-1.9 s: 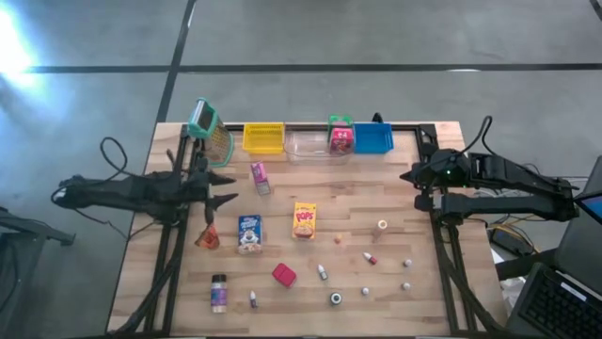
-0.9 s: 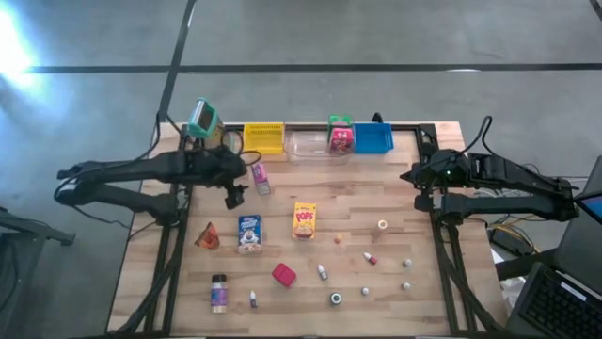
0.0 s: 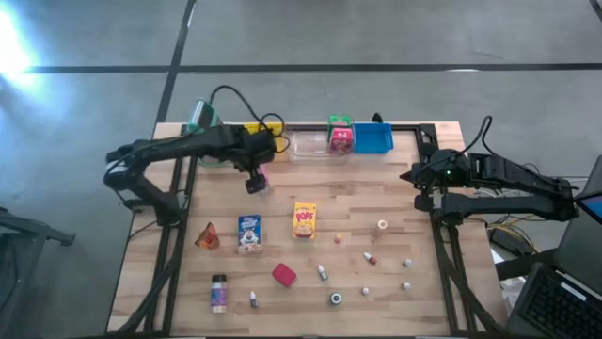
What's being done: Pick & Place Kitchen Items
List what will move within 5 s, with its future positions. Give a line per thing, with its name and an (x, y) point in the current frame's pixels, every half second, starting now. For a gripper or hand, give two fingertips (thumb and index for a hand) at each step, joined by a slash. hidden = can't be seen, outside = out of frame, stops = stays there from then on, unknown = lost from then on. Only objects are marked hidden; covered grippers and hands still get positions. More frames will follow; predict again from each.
robot's left gripper: (253, 160)/(259, 179) (255, 162)/(261, 182) (255, 160)/(260, 180) (254, 155)/(246, 175) (269, 165)/(251, 177) (267, 174)/(249, 183) (267, 173)/(249, 180) (268, 172)/(252, 179) (264, 174)/(255, 178) (265, 172)/(257, 178) (276, 160)/(272, 169)

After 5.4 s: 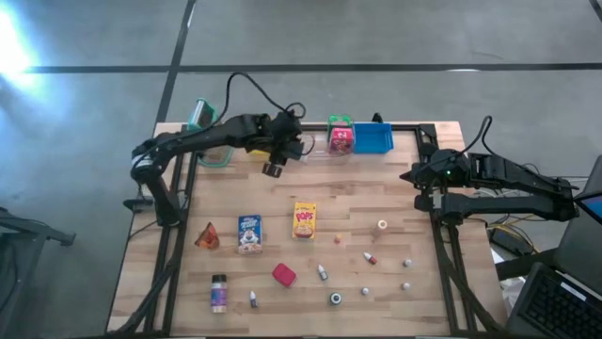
pink-purple small box: (296, 151) (307, 132) (305, 124) (304, 129) (303, 131) (301, 132) (299, 131) (297, 131) stops
human hand: outside (273, 337)/(277, 318) (268, 328)/(274, 300) (267, 325)/(275, 295) (266, 324)/(274, 292) (265, 324)/(273, 291) (262, 326)/(269, 293) (258, 329)/(264, 296) (255, 331)/(260, 298) outside outside
robot's left gripper: (292, 143)/(289, 153) (300, 127)/(298, 136) (296, 119)/(294, 128) (294, 126)/(293, 134) (293, 124)/(292, 134) (292, 121)/(291, 134) (293, 107)/(293, 121) (287, 116)/(287, 129) (288, 106)/(289, 120) (285, 143)/(285, 158) (268, 180)/(270, 196)

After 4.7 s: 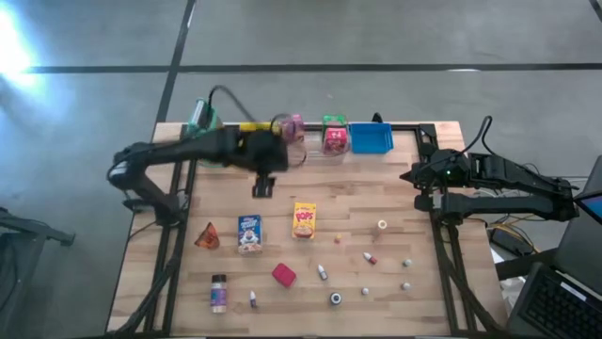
robot's left gripper: (275, 161)/(275, 177) (262, 190)/(267, 204) (253, 194)/(262, 204) (233, 194)/(248, 206) (231, 201)/(249, 212) (237, 207)/(256, 213) (246, 206)/(265, 213) (244, 208)/(261, 217) (240, 209)/(259, 219) (238, 207)/(260, 211) (236, 214)/(260, 216)

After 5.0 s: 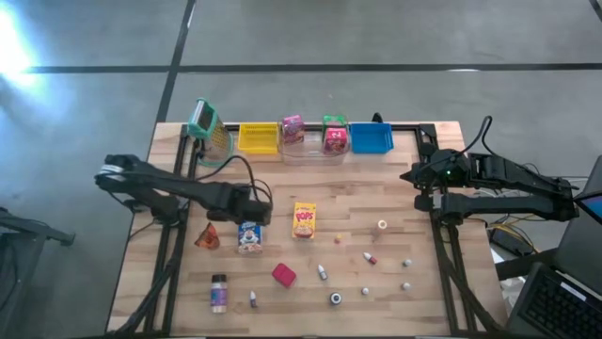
blue cereal box: (249, 234) (249, 234) (249, 234) (249, 234) (249, 234) (249, 234) (249, 234) (249, 234) (250, 225) (254, 205) (256, 191)
robot's left gripper: (236, 214)/(260, 216) (240, 218)/(264, 221) (239, 219)/(263, 220) (236, 220)/(260, 220) (238, 221)/(262, 220) (238, 220)/(261, 220) (238, 220)/(261, 221) (236, 220)/(259, 220) (238, 219)/(257, 219) (247, 186)/(266, 190) (252, 167)/(270, 175)

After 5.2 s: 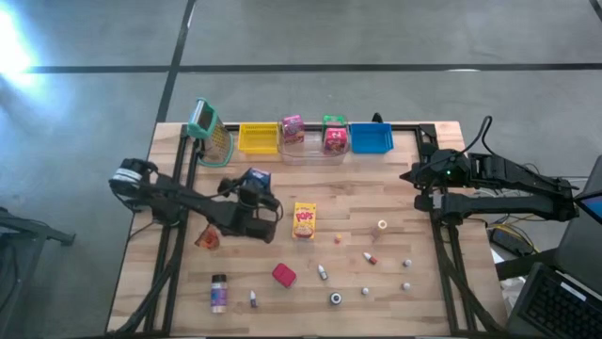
robot's left gripper: (250, 170)/(269, 177) (245, 174)/(263, 180) (245, 175)/(263, 181) (244, 176)/(265, 183) (247, 177)/(269, 186) (246, 174)/(269, 184) (250, 169)/(271, 185) (260, 185)/(266, 212) (245, 169)/(247, 196) (249, 171)/(243, 196) (257, 177)/(247, 199)

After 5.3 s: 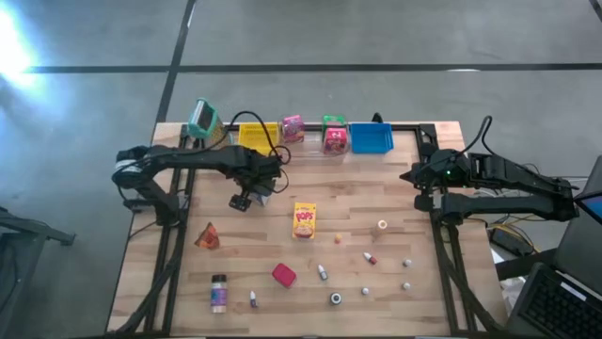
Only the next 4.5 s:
robot's left gripper: (256, 178)/(247, 199) (258, 181)/(249, 200) (257, 182)/(250, 199) (256, 184)/(251, 197) (258, 184)/(254, 195) (290, 158)/(288, 170) (294, 133)/(293, 144) (292, 137)/(291, 147) (290, 137)/(288, 147) (291, 130)/(291, 140)

